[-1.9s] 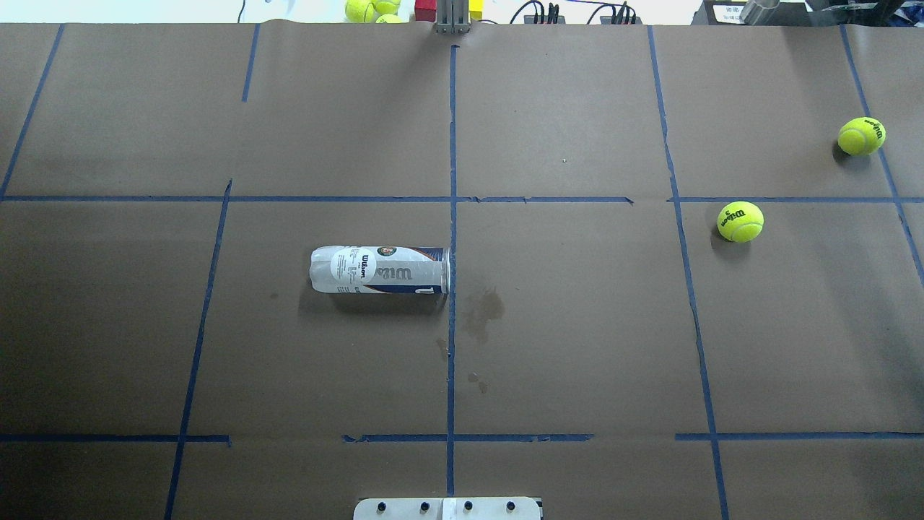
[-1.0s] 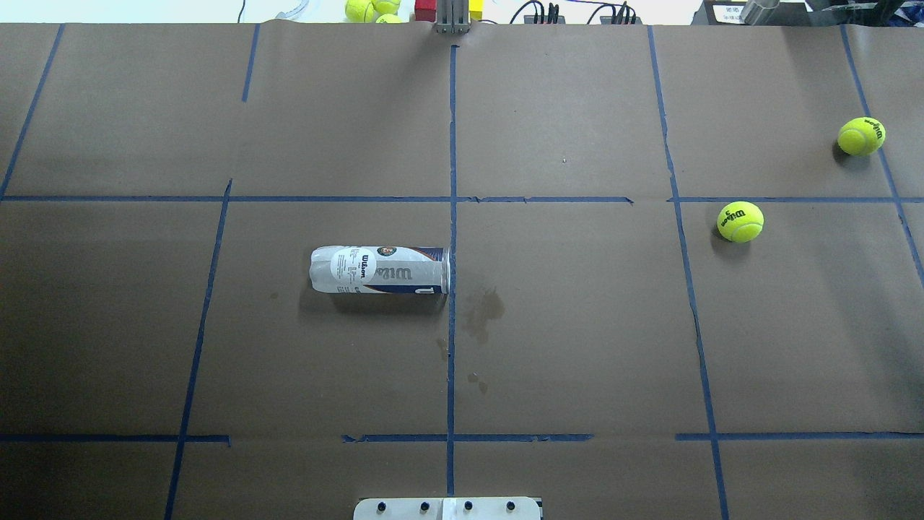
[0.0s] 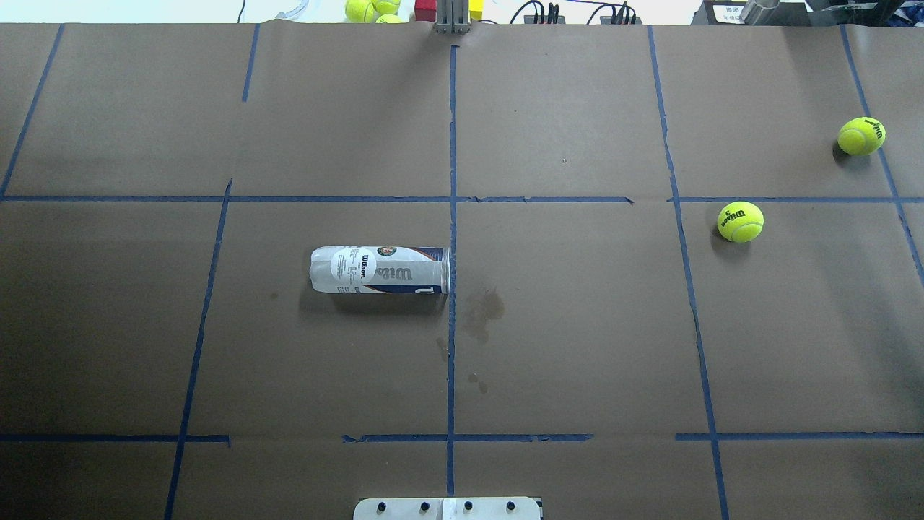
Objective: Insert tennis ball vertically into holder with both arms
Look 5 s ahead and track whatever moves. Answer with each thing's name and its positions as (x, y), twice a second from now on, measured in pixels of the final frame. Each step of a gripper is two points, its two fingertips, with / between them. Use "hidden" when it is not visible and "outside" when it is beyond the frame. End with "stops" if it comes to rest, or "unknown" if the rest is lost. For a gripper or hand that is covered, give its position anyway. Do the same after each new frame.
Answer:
robot's left gripper: outside outside outside (110, 173)/(133, 211) (262, 203)/(281, 250) (356, 226)/(372, 280) (405, 233)/(415, 291) (428, 226)/(433, 282) (437, 242)/(436, 297) stops

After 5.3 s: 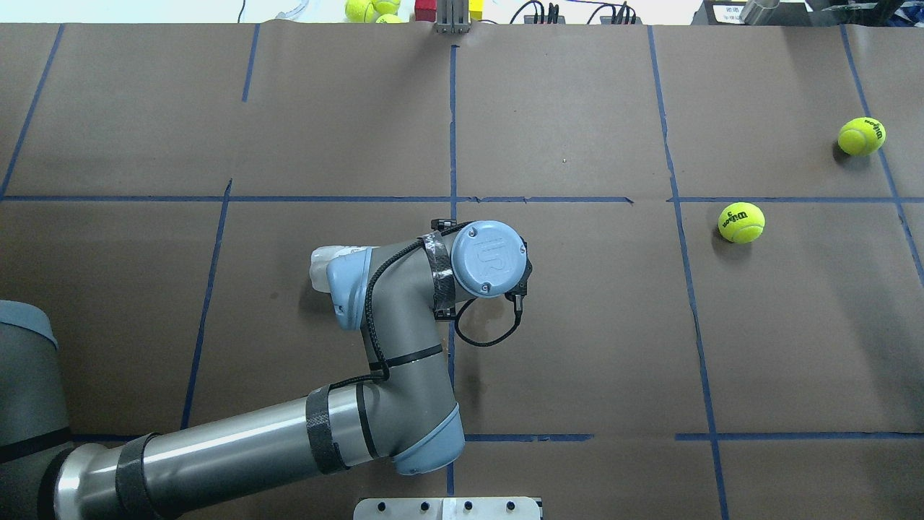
clear tennis ball can: (380, 270) (380, 270) (380, 273) hidden hidden hidden (528, 198) (506, 206) (471, 218) (460, 226) (458, 230)
robot's left gripper: (433, 248)/(432, 301) (431, 252)/(430, 304) (431, 256)/(430, 301) (448, 248)/(448, 289) (510, 197)/(522, 244) (549, 164)/(579, 208) (549, 157)/(577, 200) (497, 168)/(520, 209) (474, 182)/(496, 222) (462, 189)/(484, 230) (458, 189)/(482, 232)
robot's right gripper: outside outside outside outside outside outside (913, 206)/outside (852, 182)/(895, 167) (783, 187)/(831, 172) (761, 197)/(808, 183) (748, 209)/(795, 195)

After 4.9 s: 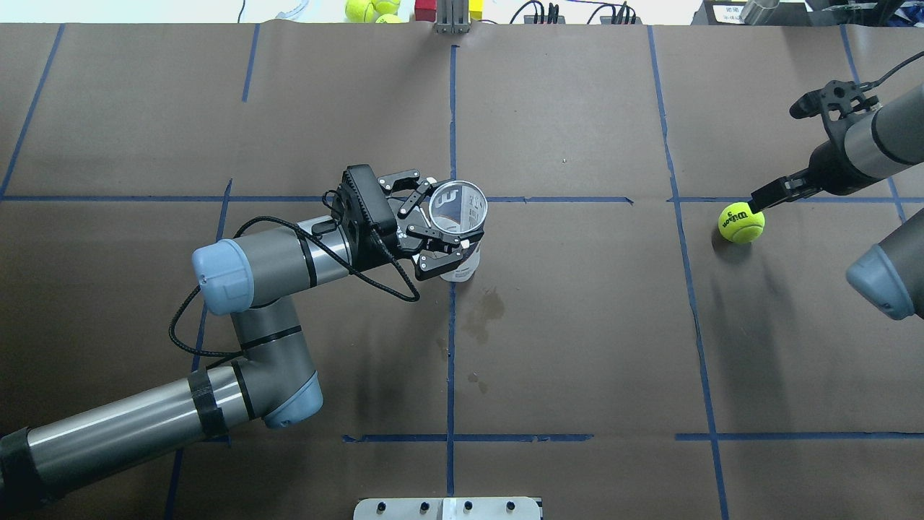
yellow tennis ball: (741, 221) (741, 221) (742, 221) (737, 215) (708, 195) (595, 153) (483, 158) (457, 171) (450, 187) hidden hidden
robot's right gripper: (751, 207)/(798, 192) (735, 219)/(781, 204) (718, 228)/(763, 212) (719, 227)/(752, 216) (681, 200)/(715, 193) (559, 140)/(600, 149) (448, 147)/(492, 160) (423, 162)/(468, 174) (421, 174)/(470, 186) (424, 180)/(482, 194) (448, 156)/(511, 173)

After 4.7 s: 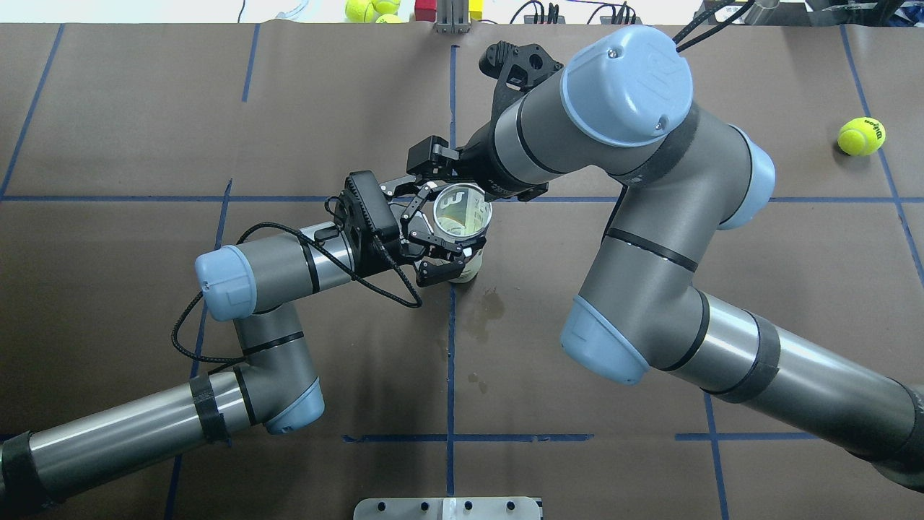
yellow tennis ball: (861, 136) hidden hidden hidden (861, 136) (861, 136) (861, 136) (861, 136) (861, 136) (836, 116) (774, 90)
robot's right gripper: (423, 176)/(486, 191) (517, 134)/(576, 148) (679, 100)/(734, 99) (796, 84)/(850, 81) (842, 119)/(896, 113) (852, 134)/(906, 125) (844, 140)/(897, 130) (841, 145)/(895, 134) (838, 142)/(890, 130) (837, 132)/(874, 123) (759, 80)/(795, 77)

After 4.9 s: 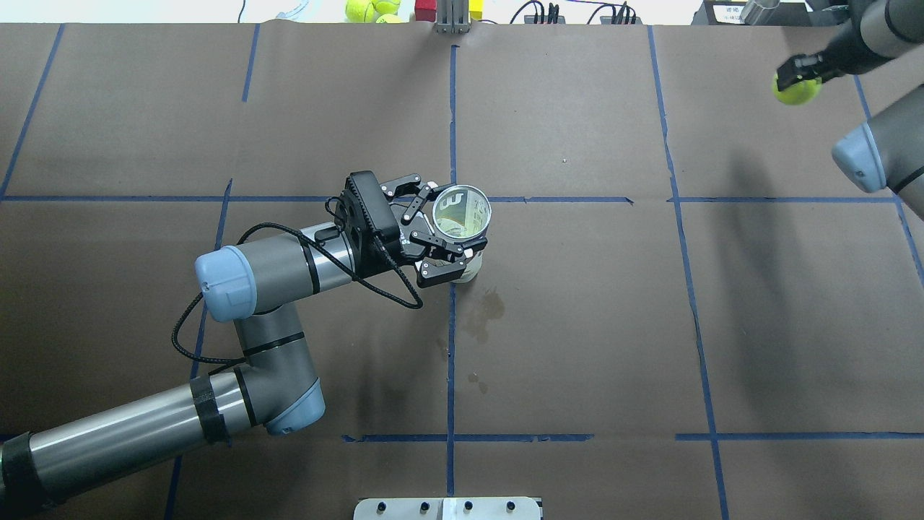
yellow tennis ball: (797, 84) (658, 123) (532, 157) (478, 169) (464, 198) (461, 220) (460, 228) stops
robot's left gripper: (459, 193)/(486, 241) (459, 194)/(486, 242) (459, 194)/(485, 242) (459, 194)/(485, 242) (458, 194)/(485, 242) (457, 195)/(484, 243) (454, 194)/(481, 244) (419, 193)/(446, 246) (361, 162)/(390, 207) (246, 84)/(282, 116) (98, 51)/(144, 74)
robot's right gripper: (775, 87)/(811, 81) (641, 99)/(679, 113) (512, 143)/(550, 170) (457, 150)/(491, 185) (445, 163)/(478, 200) (449, 154)/(498, 205) (551, 115)/(601, 157) (712, 87)/(764, 117) (835, 79)/(890, 93) outside outside

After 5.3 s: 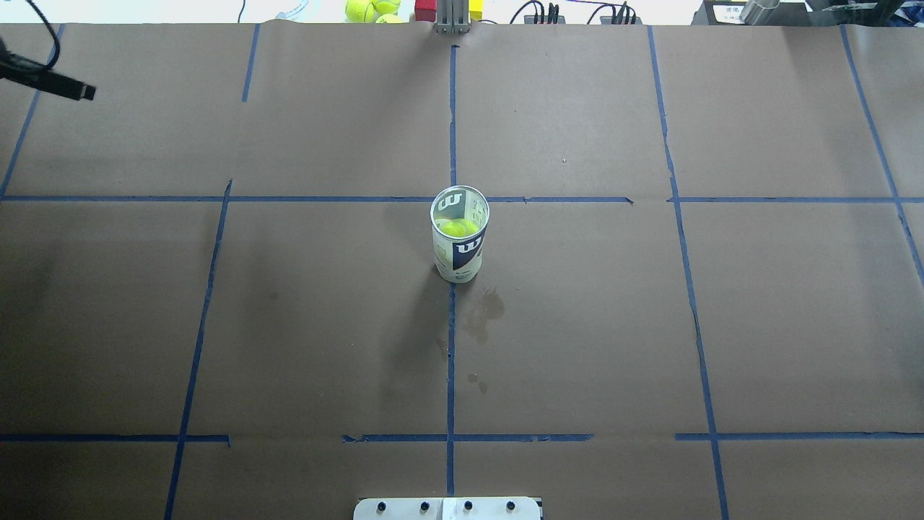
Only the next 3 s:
robot's left gripper: (38, 83)/(87, 103) outside outside outside outside outside outside

